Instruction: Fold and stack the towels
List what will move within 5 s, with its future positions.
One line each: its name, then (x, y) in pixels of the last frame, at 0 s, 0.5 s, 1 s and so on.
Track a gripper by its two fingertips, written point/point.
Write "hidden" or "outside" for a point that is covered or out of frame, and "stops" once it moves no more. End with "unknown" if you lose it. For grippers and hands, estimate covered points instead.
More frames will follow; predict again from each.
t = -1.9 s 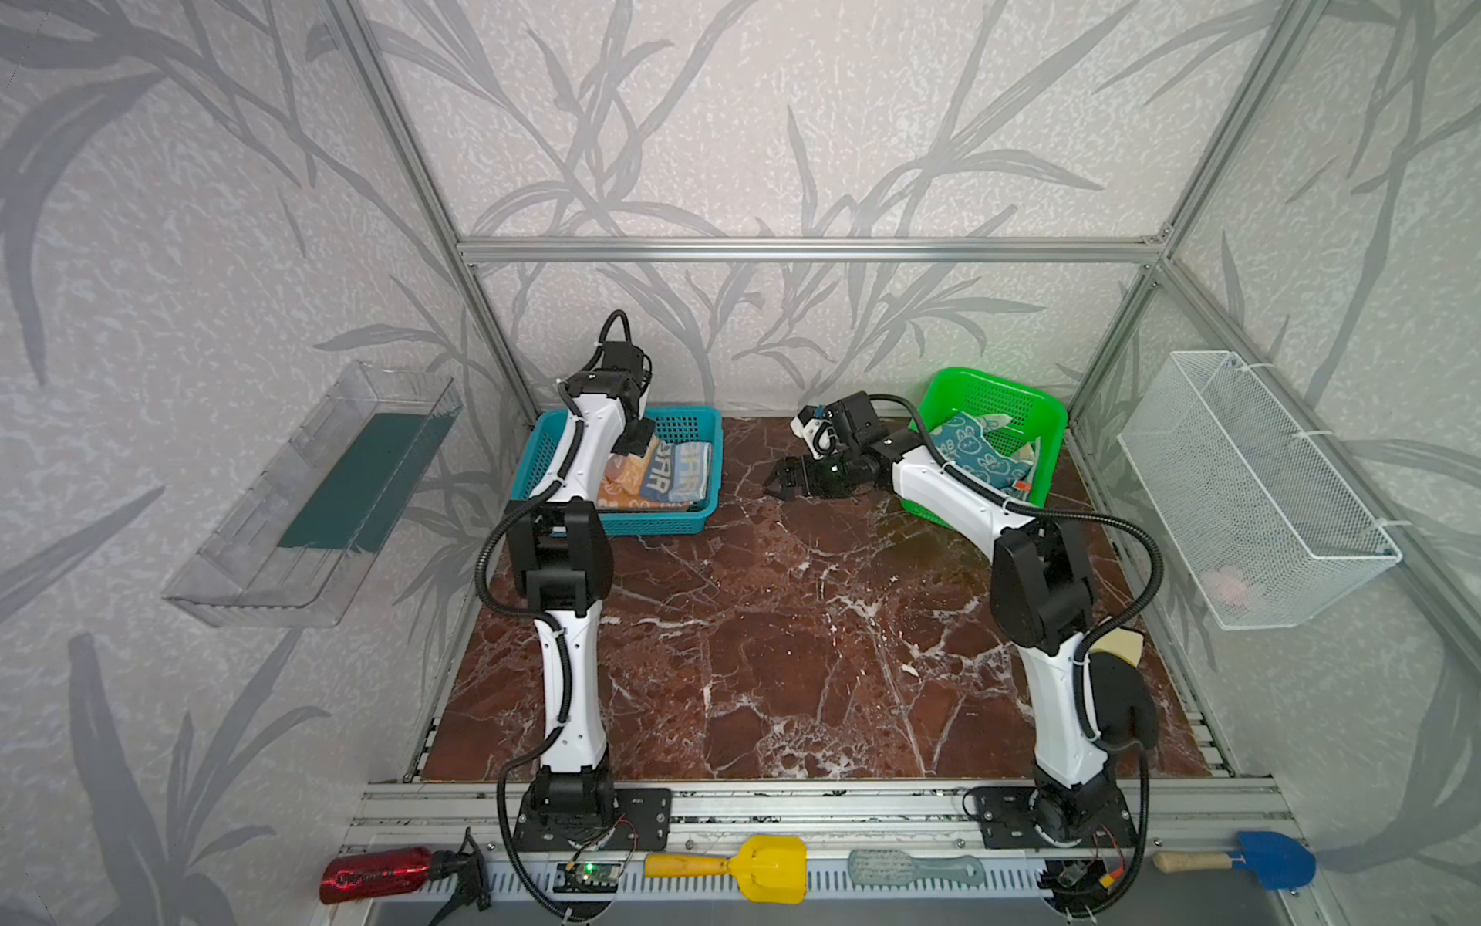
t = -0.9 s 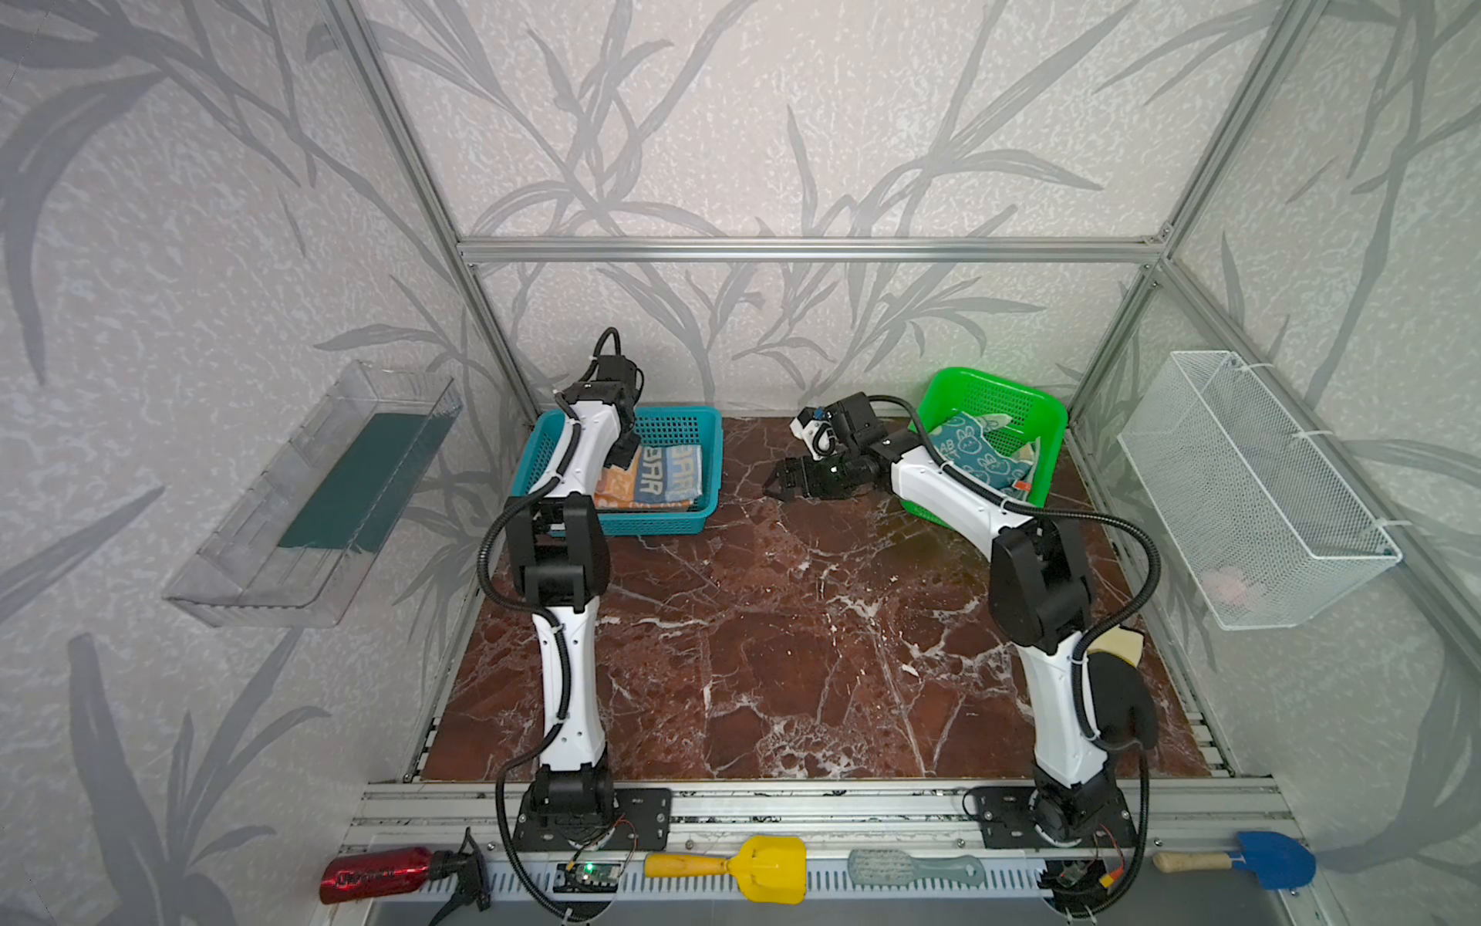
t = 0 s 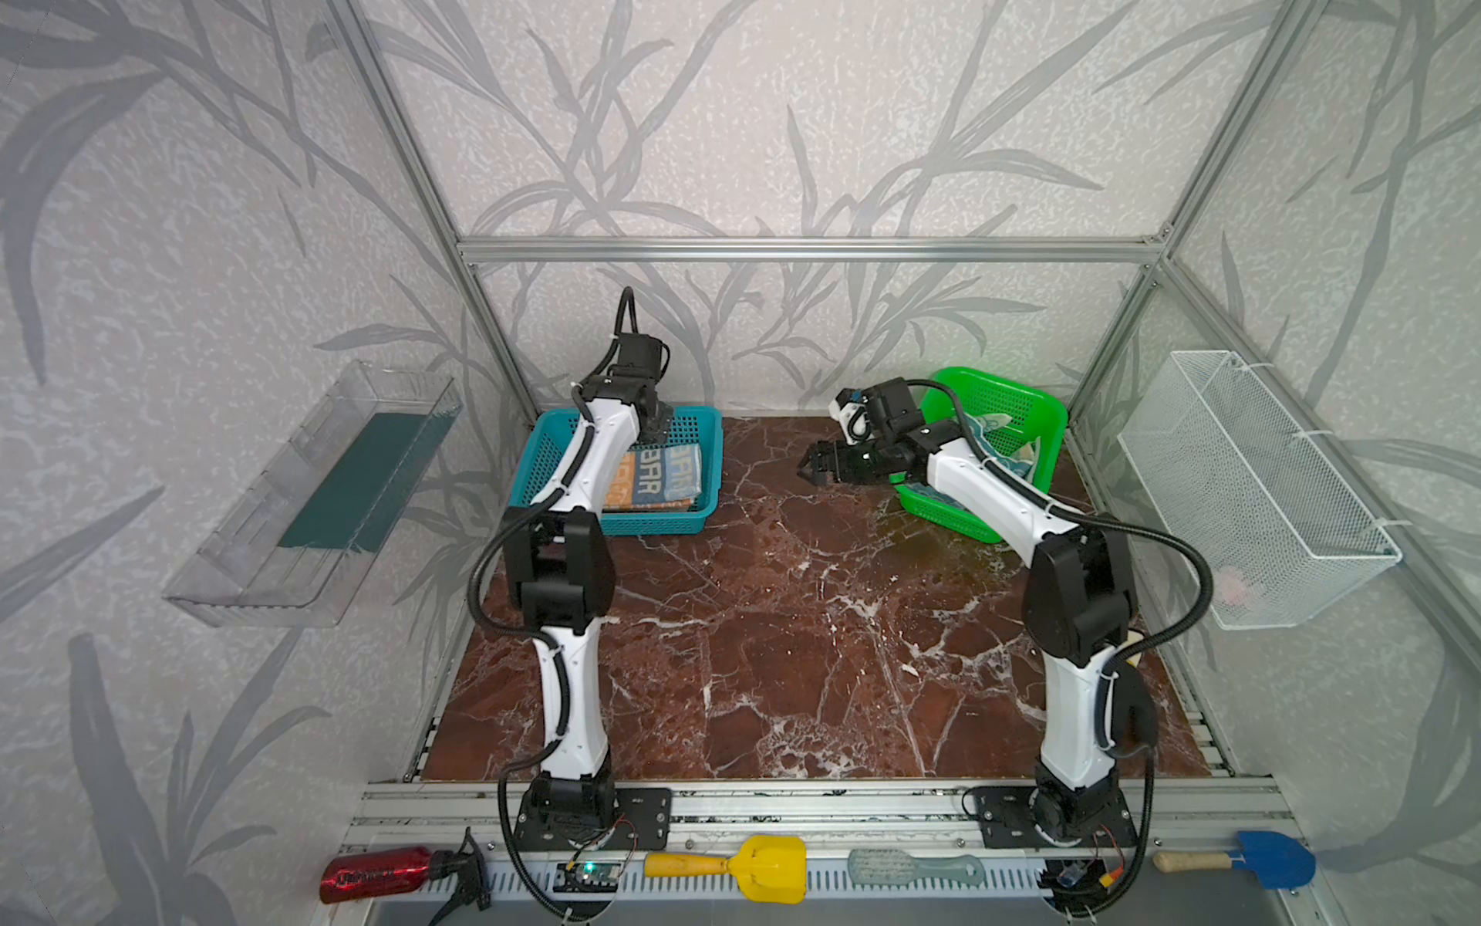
blue and cream rabbit towel: (981, 458) (971, 477) (966, 484) (965, 480) (943, 455) (899, 456) (783, 500) (790, 545) (796, 572) (799, 572) (815, 572)
robot's left gripper: (599, 412)/(653, 426) (776, 375)/(830, 392) (851, 414)/(899, 437) (836, 402)/(884, 428) (823, 403)/(875, 426) (750, 404)/(812, 412) (658, 462)/(722, 450) (675, 512)/(734, 498) (689, 568)/(745, 552) (726, 562)/(779, 550) (742, 573)/(795, 565)
robot's right gripper: (799, 470)/(843, 470) (929, 434)/(981, 447) (910, 466)/(956, 480) (928, 479)/(939, 482) (944, 429)/(947, 430) (887, 393)/(889, 393) (832, 460)/(838, 460) (847, 528)/(893, 522) (830, 594)/(861, 593) (825, 577)/(851, 578) (853, 556)/(879, 559)

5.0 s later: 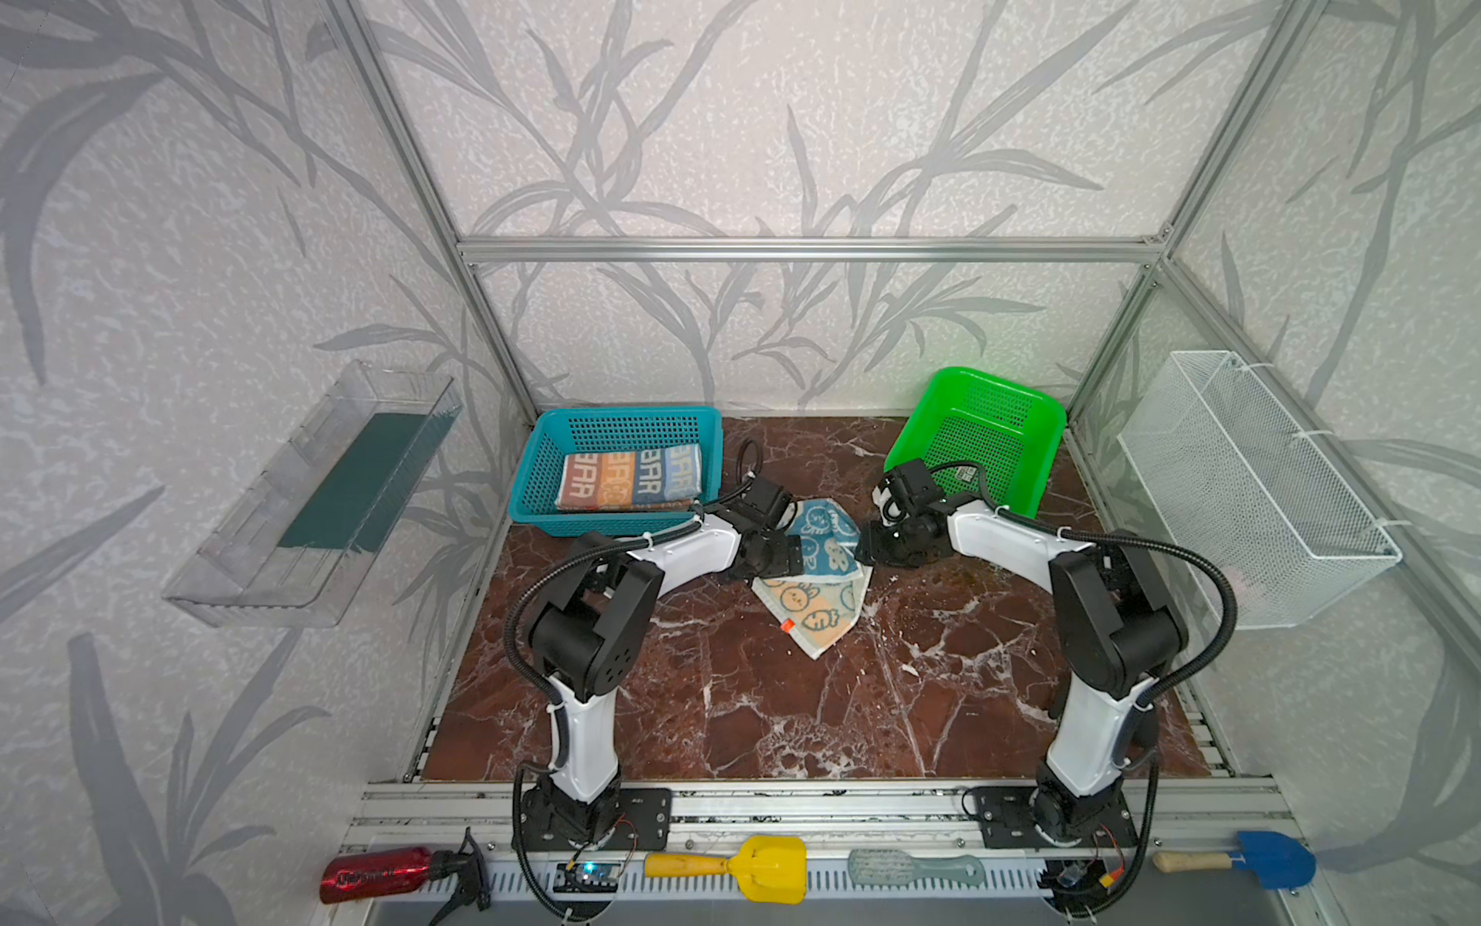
robot's left gripper: (742, 573)/(795, 565) (743, 573)/(796, 565) (744, 573)/(796, 564) (744, 573)/(797, 564) (717, 569)/(772, 564) (715, 585)/(761, 580) (721, 578)/(763, 571) (730, 570)/(762, 563) (745, 567)/(759, 563) (750, 576)/(752, 576) (728, 450)/(730, 450)
robot's right gripper: (853, 557)/(879, 559) (843, 563)/(865, 565) (845, 573)/(866, 575) (852, 571)/(855, 572) (858, 558)/(861, 558) (860, 562)/(863, 562) (865, 565)/(868, 565) (869, 564)/(872, 564) (869, 563)/(872, 563) (868, 557)/(871, 557) (896, 468)/(899, 468)

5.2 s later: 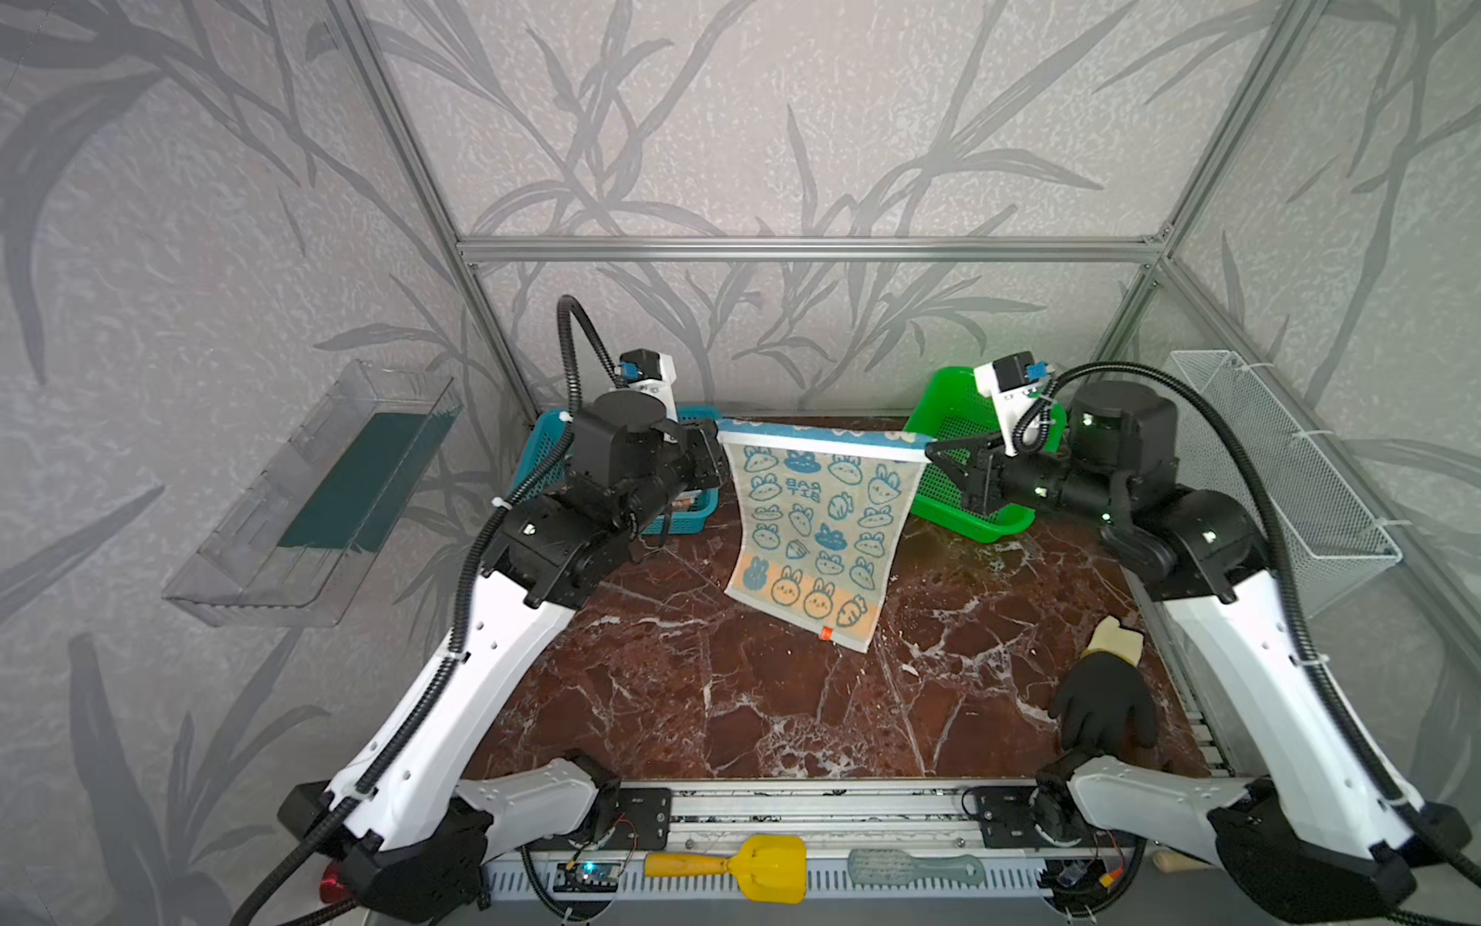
blue and cream rabbit towel: (819, 523) (826, 535) (809, 557) (808, 572) (808, 590) (809, 585) stops
robot's left gripper: (711, 427)/(714, 427) (722, 403)/(725, 402) (729, 433)/(731, 432) (725, 470)/(726, 469) (719, 556)/(721, 555) (729, 614)/(731, 613) (736, 558)/(739, 558) (730, 587)/(732, 587) (731, 610)/(733, 610) (735, 590)/(736, 589) (733, 629)/(735, 629)
robot's right gripper: (929, 448)/(932, 447) (938, 424)/(942, 423) (886, 441)/(888, 441) (877, 478)/(879, 478) (873, 580)/(876, 580) (876, 614)/(879, 615) (862, 561)/(865, 562) (882, 588)/(884, 588) (878, 614)/(880, 614) (882, 596)/(885, 596) (883, 625)/(886, 625)

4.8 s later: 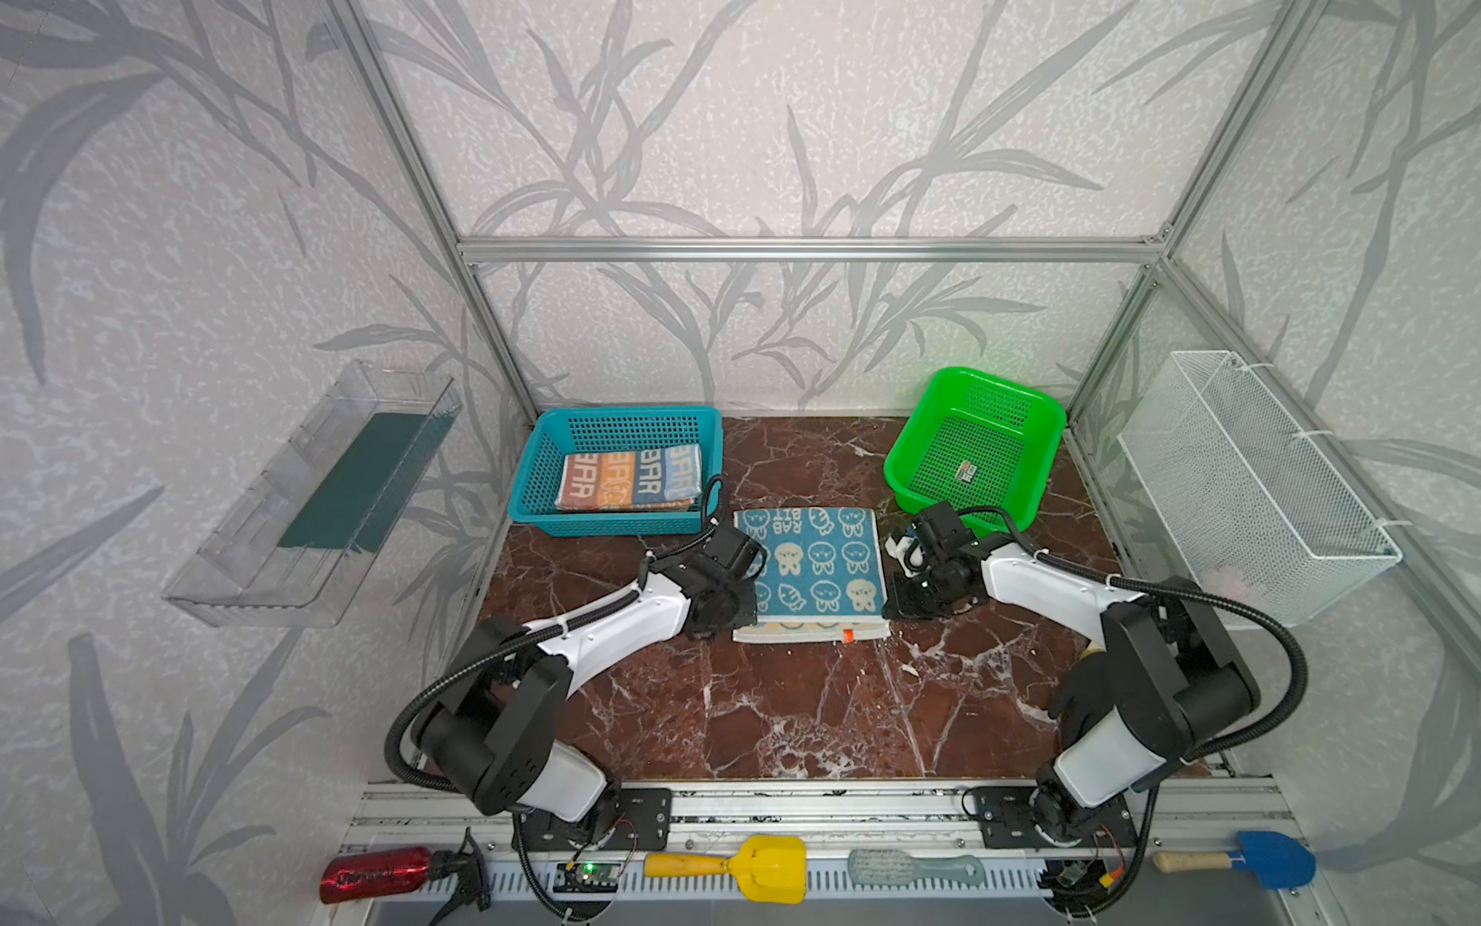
robot's left gripper: (734, 613)/(737, 613) (737, 629)/(739, 628) (738, 628)/(740, 628) (740, 587)/(743, 587) (737, 630)/(739, 630) (738, 640)/(740, 640) (738, 633)/(740, 633) (736, 628)/(738, 627) (741, 641)/(743, 641) (723, 618)/(768, 613) (751, 576)/(801, 556)
robot's right gripper: (884, 615)/(887, 615) (883, 626)/(886, 626) (882, 625)/(886, 625) (887, 595)/(890, 595) (888, 636)/(891, 636) (885, 633)/(887, 633) (886, 629)/(888, 629) (889, 617)/(892, 617) (885, 633)/(893, 634) (877, 619)/(910, 620) (838, 583)/(882, 592)

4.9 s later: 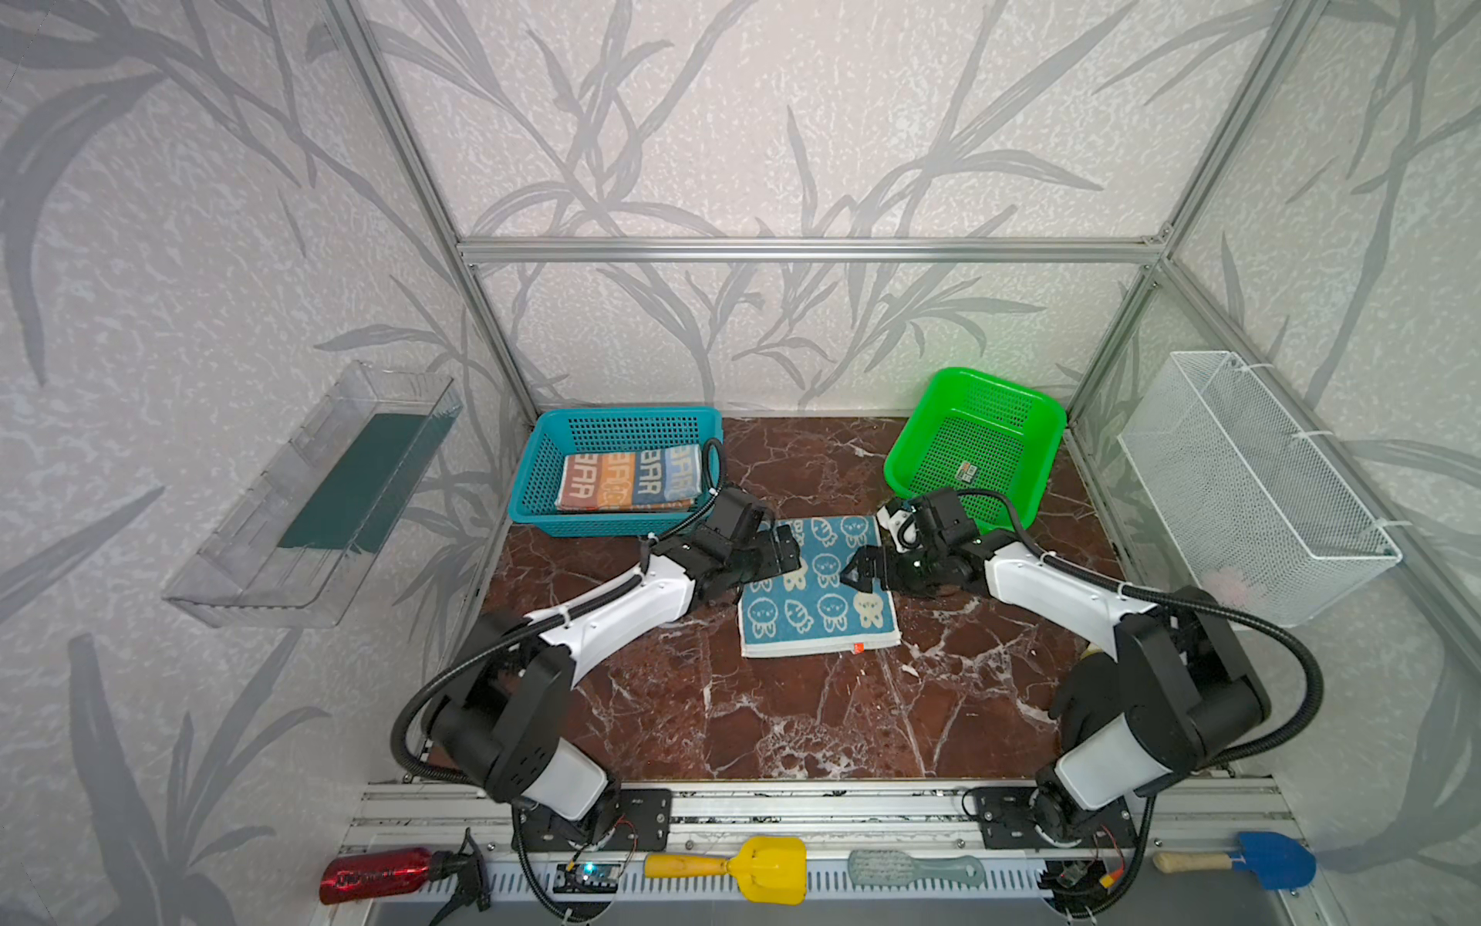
blue and cream rabbit towel: (817, 588) (816, 597) (815, 607) (815, 609) (815, 609) (815, 614) (818, 628) stops
robot's left gripper: (747, 567)/(799, 549) (752, 609)/(801, 588) (736, 593)/(789, 574) (744, 559)/(791, 538) (749, 547)/(795, 524) (747, 551)/(793, 530) (746, 569)/(794, 552) (737, 550)/(790, 537) (732, 553)/(786, 545) (733, 559)/(786, 552) (735, 570)/(778, 566)
robot's right gripper: (841, 578)/(886, 585) (840, 607)/(881, 615) (849, 605)/(895, 611) (827, 529)/(868, 544) (820, 516)/(858, 534) (825, 516)/(860, 535) (833, 541)/(868, 556) (851, 543)/(894, 550) (867, 560)/(898, 562) (871, 560)/(883, 561) (873, 556)/(877, 556)

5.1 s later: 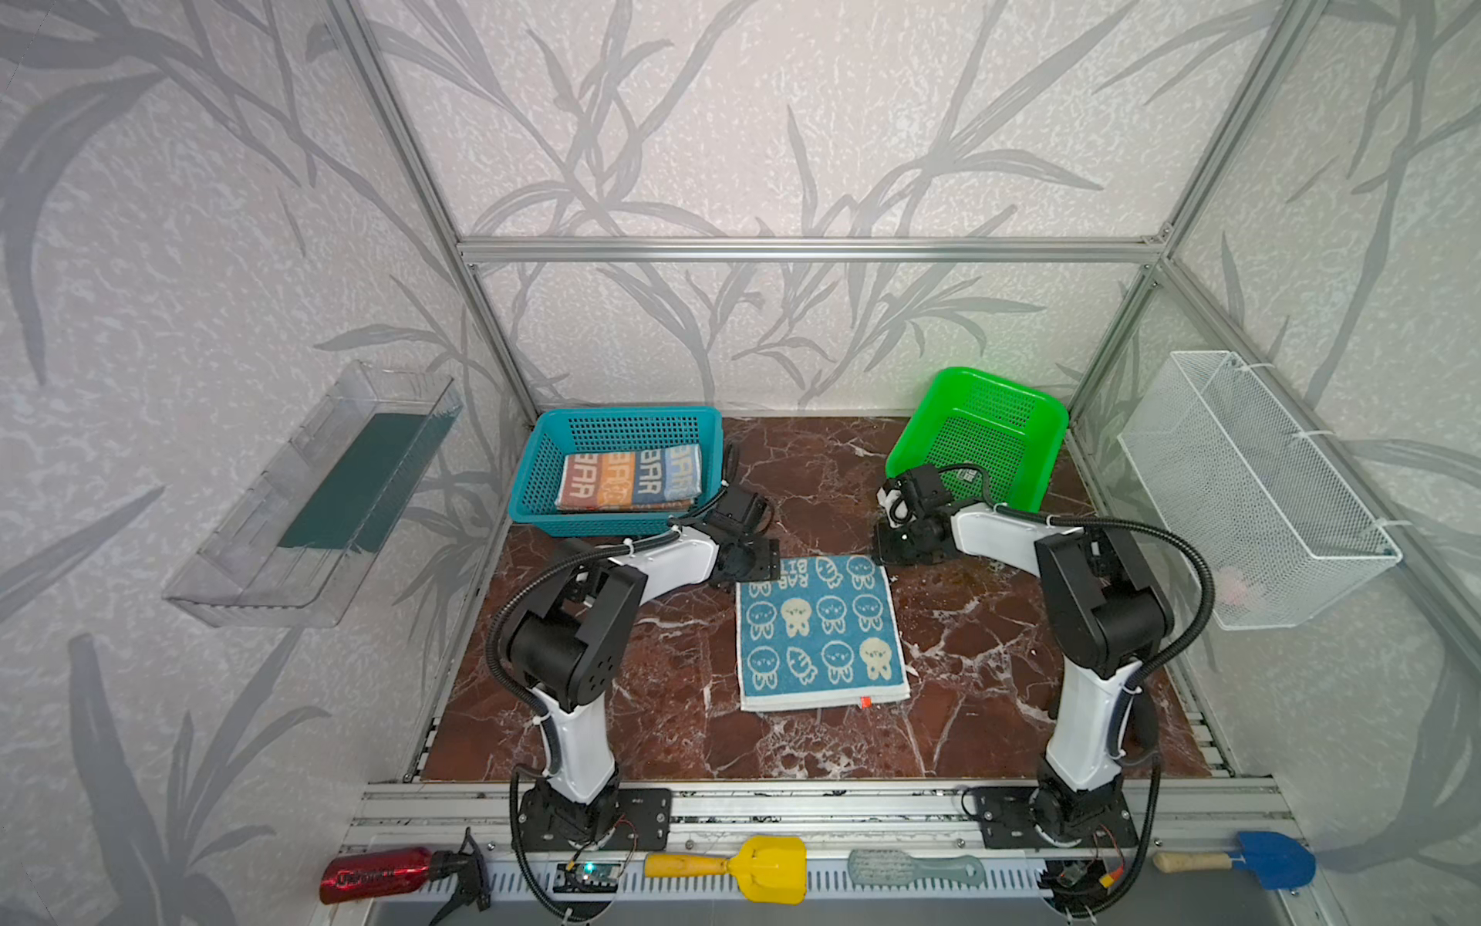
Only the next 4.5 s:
blue and cream rabbit towel: (819, 632) (819, 632) (819, 632) (818, 612) (817, 569) (815, 600) (819, 604) (815, 602) (808, 574) (810, 579)
robot's left gripper: (732, 569)/(774, 565) (726, 569)/(757, 567) (737, 569)/(748, 568) (746, 558)/(748, 558) (752, 502)/(754, 502) (739, 555)/(741, 555) (743, 597)/(745, 597) (746, 579)/(748, 579) (744, 540)/(746, 540) (735, 574)/(737, 574)
robot's right gripper: (873, 556)/(877, 556) (873, 556)/(877, 556) (874, 556)/(877, 557) (877, 553)/(879, 553) (883, 508)/(885, 508) (887, 579)/(890, 579) (889, 594)/(892, 594) (883, 588)/(885, 588) (871, 548)/(874, 548) (881, 571)/(884, 571)

